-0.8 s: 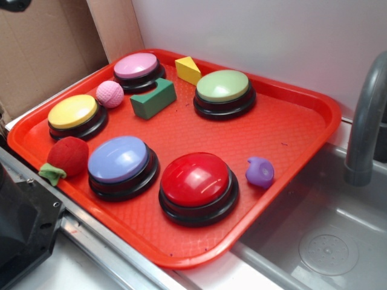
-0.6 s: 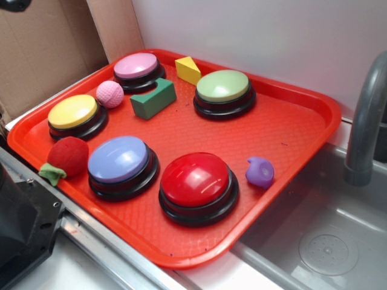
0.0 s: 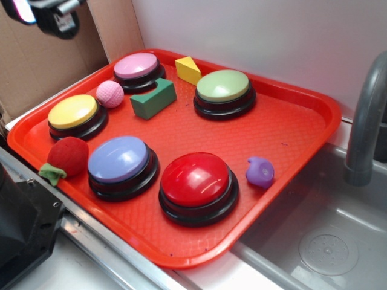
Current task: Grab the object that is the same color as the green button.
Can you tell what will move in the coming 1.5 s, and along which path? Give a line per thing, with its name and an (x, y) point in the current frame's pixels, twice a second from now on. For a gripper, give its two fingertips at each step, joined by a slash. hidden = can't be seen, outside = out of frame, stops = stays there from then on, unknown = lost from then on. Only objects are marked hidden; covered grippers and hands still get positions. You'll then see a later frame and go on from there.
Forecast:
robot's right gripper: (35, 24)/(66, 34) (104, 62)/(136, 73) (137, 91)/(166, 104) (151, 104)/(172, 115)

